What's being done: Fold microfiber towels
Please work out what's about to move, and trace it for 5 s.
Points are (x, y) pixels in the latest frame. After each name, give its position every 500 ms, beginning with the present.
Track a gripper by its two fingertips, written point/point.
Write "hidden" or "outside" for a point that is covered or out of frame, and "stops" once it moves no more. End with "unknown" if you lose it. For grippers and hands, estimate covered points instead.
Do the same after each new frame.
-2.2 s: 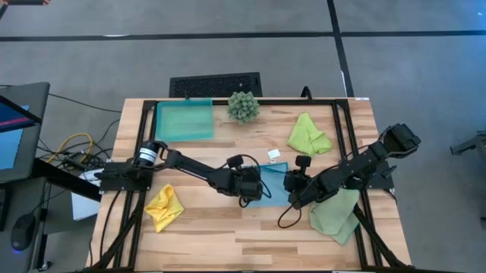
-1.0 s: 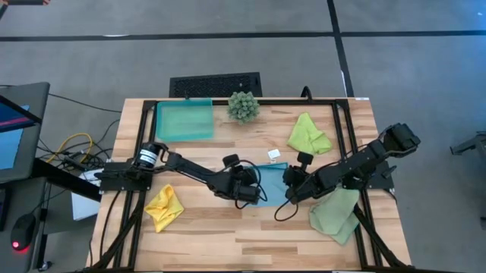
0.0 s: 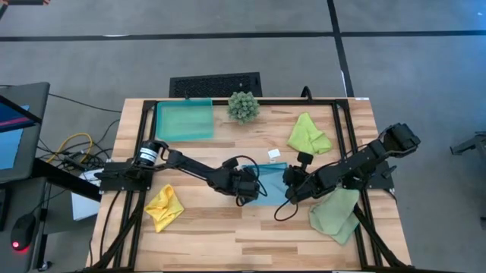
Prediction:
robot's left gripper: (244, 178)/(244, 179) (248, 173)/(248, 173) (240, 173)/(240, 173) (239, 169)/(241, 172) (240, 165)/(244, 171) (235, 166)/(236, 167) (238, 168)/(239, 169) (231, 168)/(231, 169) (247, 178)/(247, 179) (241, 176)/(242, 177) (254, 191)/(254, 192)
robot's right gripper: (287, 170)/(287, 169) (285, 170)/(286, 167) (286, 174)/(288, 167) (282, 182)/(283, 177) (276, 191)/(276, 188) (285, 199)/(284, 196) (276, 200)/(275, 197) (279, 202)/(279, 199) (277, 206)/(277, 203) (285, 209)/(284, 206) (281, 202)/(280, 200)

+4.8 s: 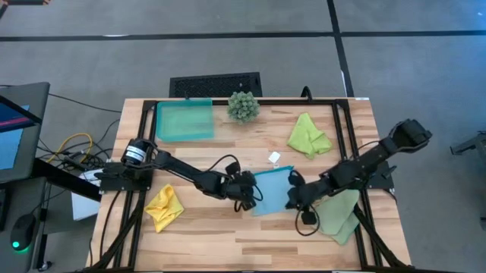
robot's left gripper: (253, 183)/(254, 184) (252, 200)/(252, 201) (254, 197)/(254, 198) (248, 185)/(248, 186) (247, 183)/(247, 185) (245, 179)/(246, 180) (246, 176)/(246, 177) (243, 176)/(244, 177) (245, 176)/(245, 177) (250, 178)/(251, 179) (255, 184)/(255, 185)
robot's right gripper: (286, 207)/(285, 205) (282, 197)/(282, 196) (280, 201)/(280, 199) (260, 208)/(260, 207) (261, 216)/(261, 215) (268, 201)/(268, 200) (293, 193)/(293, 192) (292, 200)/(292, 199) (295, 206)/(295, 205) (294, 214)/(293, 213) (276, 216)/(274, 207)

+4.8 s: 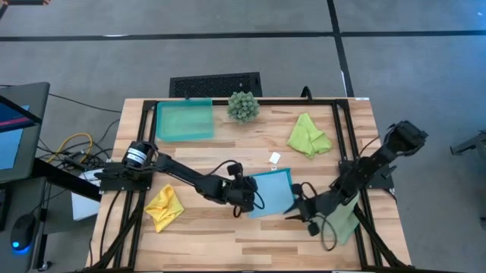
blue microfiber towel: (270, 193) (271, 196) (272, 200) (276, 207) (277, 211) (274, 214) (275, 215) (275, 216) (277, 220) (278, 224) (277, 217)
robot's left gripper: (253, 182)/(253, 183) (252, 183)/(252, 184) (258, 184)/(258, 186) (261, 193)/(261, 194) (261, 199)/(261, 200) (264, 223)/(263, 226) (259, 234)/(255, 243) (256, 238)/(255, 241) (255, 246)/(255, 246) (258, 240)/(258, 240) (254, 217)/(254, 217)
robot's right gripper: (284, 217)/(282, 212) (273, 216)/(270, 207) (275, 218)/(275, 218) (283, 230)/(282, 230) (278, 233)/(277, 232) (294, 237)/(290, 228) (299, 231)/(298, 227) (300, 231)/(299, 229) (302, 241)/(301, 239) (299, 237)/(298, 234) (298, 208)/(298, 206)

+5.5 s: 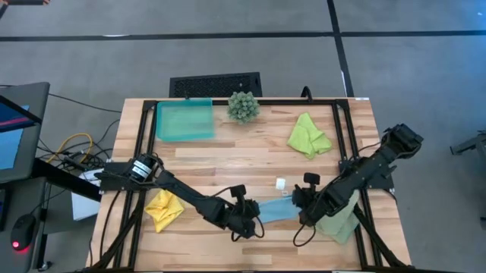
robot's left gripper: (255, 206)/(255, 206) (251, 203)/(252, 206) (265, 205)/(267, 211) (260, 202)/(261, 206) (263, 207)/(264, 212) (261, 203)/(262, 207) (261, 202)/(262, 206) (259, 200)/(260, 204) (260, 198)/(261, 202) (253, 197)/(254, 200) (252, 198)/(253, 202)

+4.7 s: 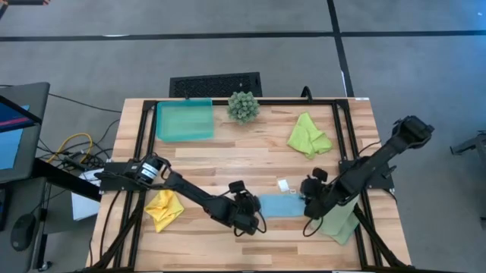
robot's left gripper: (252, 197)/(253, 201) (255, 200)/(256, 204) (263, 205)/(264, 209) (268, 204)/(269, 208) (262, 206)/(263, 210) (269, 201)/(271, 208) (275, 185)/(279, 199) (276, 190)/(279, 204) (273, 193)/(276, 205) (272, 200)/(274, 210) (274, 205)/(274, 205)
robot's right gripper: (301, 198)/(303, 188) (295, 207)/(295, 197) (295, 200)/(295, 193) (285, 199)/(284, 187) (280, 198)/(279, 192) (282, 201)/(282, 200) (282, 201)/(281, 200) (283, 204)/(283, 203) (280, 202)/(279, 201) (279, 201)/(279, 200) (283, 201)/(282, 196)

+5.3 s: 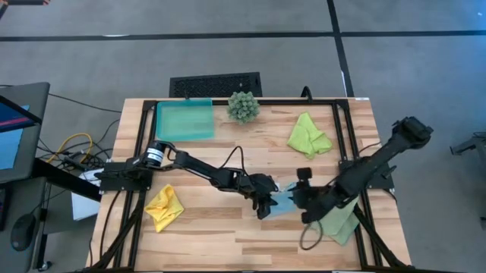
blue microfiber towel: (279, 201) (272, 198) (254, 174) (210, 121) (197, 109) (197, 110) (197, 111) (195, 111) (196, 107) (198, 97) (197, 97)
robot's left gripper: (277, 204)/(277, 204) (275, 196)/(275, 197) (252, 165)/(252, 165) (213, 114)/(213, 115) (198, 109)/(198, 109) (197, 109)/(197, 109) (200, 111)/(200, 111) (187, 108)/(188, 108) (195, 101)/(196, 101) (201, 103)/(201, 103) (212, 91)/(212, 91)
robot's right gripper: (290, 198)/(289, 191) (302, 207)/(301, 200) (301, 206)/(300, 199) (289, 184)/(288, 178) (281, 154)/(281, 148) (277, 153)/(277, 147) stops

